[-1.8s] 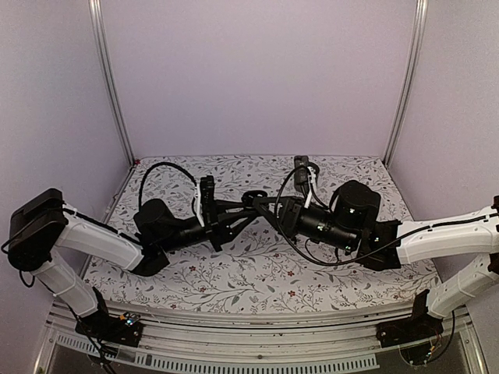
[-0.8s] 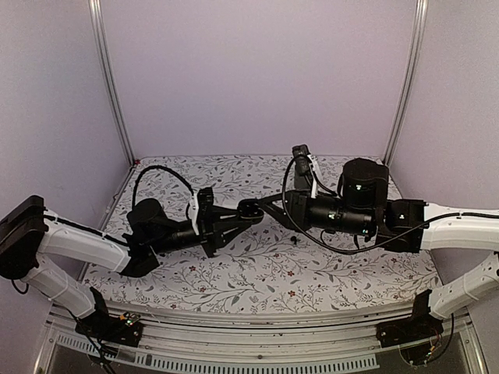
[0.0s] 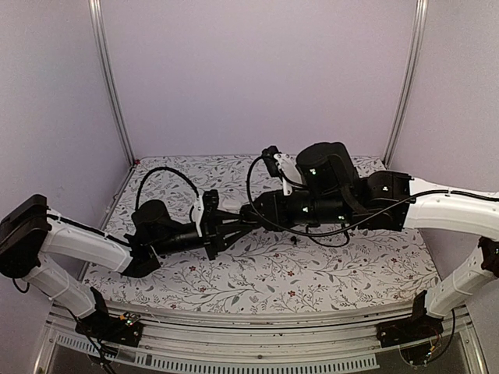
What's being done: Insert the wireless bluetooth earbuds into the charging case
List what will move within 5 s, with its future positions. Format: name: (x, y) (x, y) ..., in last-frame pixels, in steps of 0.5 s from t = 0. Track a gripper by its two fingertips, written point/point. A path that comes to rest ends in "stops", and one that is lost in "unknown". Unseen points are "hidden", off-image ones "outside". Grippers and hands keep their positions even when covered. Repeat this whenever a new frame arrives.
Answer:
black charging case: (251, 215) (251, 220) (251, 222) (251, 222) (251, 222) (251, 223) (251, 222) (250, 219) (248, 215) (246, 210) (244, 207)
robot's left gripper: (249, 220)/(251, 227) (250, 223)/(252, 230) (250, 223)/(253, 230) (250, 224)/(253, 231) (250, 225)/(253, 232) (250, 225)/(253, 232) (248, 225)/(250, 231) (246, 223)/(248, 230) (245, 220)/(247, 227) (242, 216)/(244, 222) (241, 212)/(243, 218)
robot's right gripper: (246, 211)/(257, 209) (241, 216)/(254, 213) (240, 219)/(252, 216) (240, 217)/(252, 214) (239, 219)/(250, 216) (242, 217)/(249, 215) (242, 215)/(248, 213) (246, 210)/(251, 209) (254, 208)/(258, 207) (252, 202)/(256, 201) (250, 200)/(254, 200)

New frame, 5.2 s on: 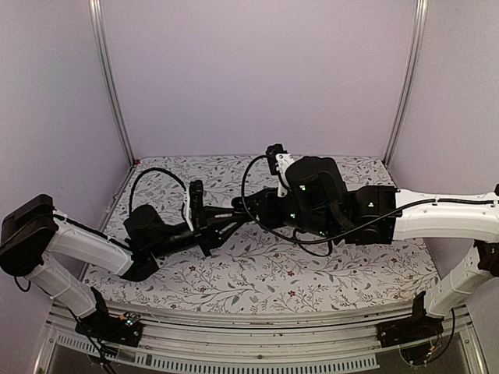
black charging case: (244, 206) (243, 203) (242, 201) (241, 198) (239, 201) (236, 221) (231, 236) (233, 242) stops
robot's left gripper: (240, 212)/(243, 217) (240, 208)/(243, 214) (240, 206)/(243, 212) (238, 203)/(241, 209) (235, 206)/(238, 213) (233, 229)/(234, 238) (228, 238)/(229, 249) (229, 241)/(230, 252) (230, 242)/(231, 253) stops
robot's right gripper: (250, 201)/(254, 200) (249, 200)/(254, 200) (248, 202)/(253, 201) (242, 209)/(252, 207) (261, 203)/(273, 201) (261, 224)/(273, 218) (261, 236)/(272, 226) (250, 244)/(264, 231) (245, 239)/(258, 225) (245, 244)/(258, 231) (243, 248)/(256, 234)

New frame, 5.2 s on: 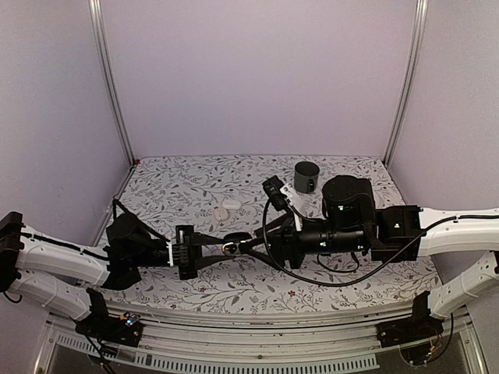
black charging case: (237, 243) (238, 240) (239, 239) (241, 239) (252, 229) (257, 230) (260, 231) (262, 236) stops
robot's left gripper: (234, 244)/(235, 255) (235, 243)/(237, 253) (235, 239)/(236, 250) (236, 240)/(238, 251) (247, 231)/(249, 241) (252, 233)/(254, 241) (254, 235)/(256, 243) (256, 239)/(257, 247) (257, 242)/(259, 249) stops
robot's right gripper: (243, 247)/(256, 234) (244, 243)/(259, 231) (253, 234)/(268, 225) (257, 234)/(270, 226) (263, 228)/(275, 227) (263, 230)/(273, 231) (262, 234)/(272, 235) (263, 236)/(272, 236) stops

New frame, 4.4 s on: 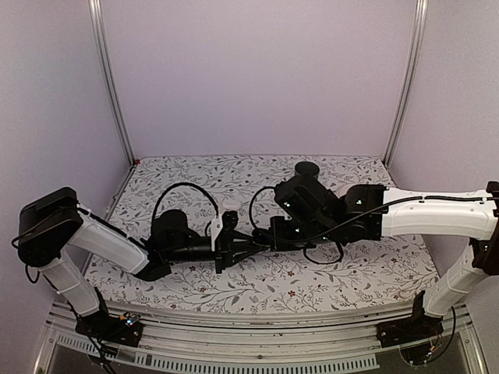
black charging case: (264, 238) (264, 238) (262, 238) (260, 237) (255, 232) (250, 226) (248, 221) (251, 222) (251, 218) (252, 220) (255, 223)
robot's left gripper: (257, 242)/(258, 249) (258, 243)/(259, 250) (258, 243)/(259, 250) (255, 241)/(256, 248) (253, 240)/(255, 247) (244, 229)/(247, 237) (244, 225)/(247, 234) (247, 223)/(250, 232) (247, 220)/(251, 229) (248, 222)/(252, 230) (251, 226)/(255, 235)
robot's right gripper: (269, 237)/(271, 237) (264, 238)/(274, 238) (263, 236)/(272, 237) (262, 234)/(268, 235) (264, 232)/(269, 233) (269, 225)/(277, 227) (262, 220)/(270, 224) (263, 215)/(270, 219) (257, 213)/(264, 218) (259, 218)/(265, 223) (261, 216)/(268, 222)

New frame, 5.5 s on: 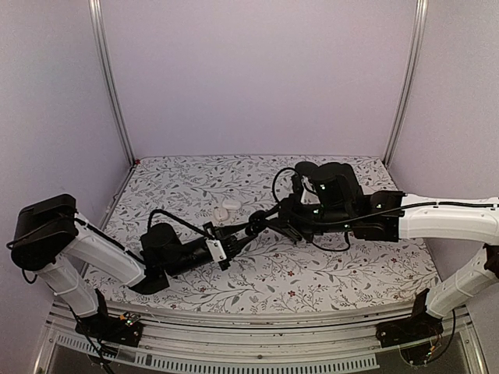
black charging case: (257, 223) (258, 224) (260, 226) (262, 227) (262, 231) (262, 234) (261, 242) (260, 249) stops
robot's left gripper: (253, 226)/(257, 234) (254, 226)/(258, 234) (255, 227)/(259, 235) (256, 229)/(259, 237) (256, 233)/(259, 241) (256, 235)/(258, 243) (254, 243)/(254, 251) (255, 251)/(254, 258) stops
robot's right gripper: (260, 219)/(267, 225) (260, 223)/(266, 227) (262, 224)/(266, 227) (266, 227)/(270, 229) (271, 230)/(275, 232) (274, 228)/(278, 229) (262, 230)/(266, 229) (254, 236)/(258, 235) (256, 248)/(259, 246) (254, 251)/(258, 249) (251, 247)/(255, 245)

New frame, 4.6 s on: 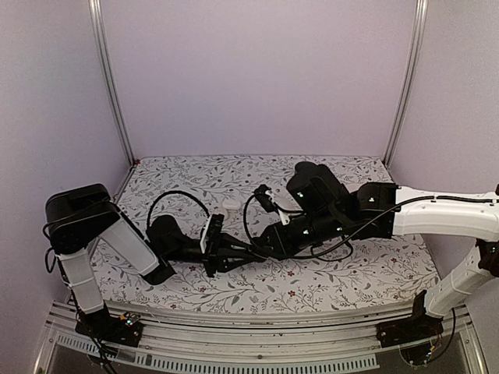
black charging case: (260, 249) (258, 248) (257, 245) (257, 247) (257, 244) (257, 244) (257, 243) (257, 243) (256, 241) stops
robot's right gripper: (254, 250)/(258, 249) (251, 246)/(255, 244) (252, 245)/(256, 244) (252, 247)/(256, 245) (249, 244)/(253, 243) (247, 245)/(253, 244) (246, 245)/(257, 243) (251, 243)/(263, 240) (258, 241)/(270, 239) (253, 238)/(262, 237) (243, 236)/(246, 235)

